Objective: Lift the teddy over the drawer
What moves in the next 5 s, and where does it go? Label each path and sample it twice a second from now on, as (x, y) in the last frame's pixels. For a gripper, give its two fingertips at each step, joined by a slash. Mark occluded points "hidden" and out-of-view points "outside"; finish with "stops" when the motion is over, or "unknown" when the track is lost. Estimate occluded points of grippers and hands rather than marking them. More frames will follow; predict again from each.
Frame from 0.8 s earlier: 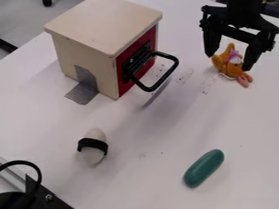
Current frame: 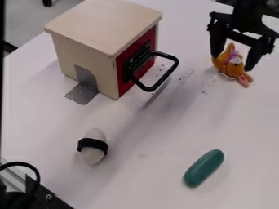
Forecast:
orange plush toy: (231, 65) (231, 65) (231, 65) (228, 67) (225, 69) (224, 71) (218, 50) (204, 54) (199, 59) stops
black robot gripper: (215, 57)/(247, 71) (215, 50)/(244, 63) (220, 47)/(248, 58) (213, 59)/(239, 71) (210, 64)/(235, 77) (209, 64)/(232, 77) (205, 40)/(222, 47) outside outside (180, 8)/(212, 16) (178, 30)/(210, 39)

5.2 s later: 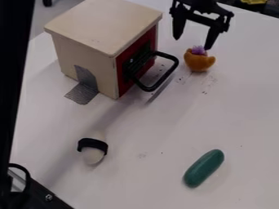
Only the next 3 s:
orange plush toy: (199, 59) (198, 59) (196, 56) (192, 53) (200, 43) hidden hidden
black robot gripper: (177, 39)/(207, 49) (178, 58)/(207, 68) (180, 62)/(204, 71) (182, 63)/(199, 69) (191, 53)/(205, 57) outside outside

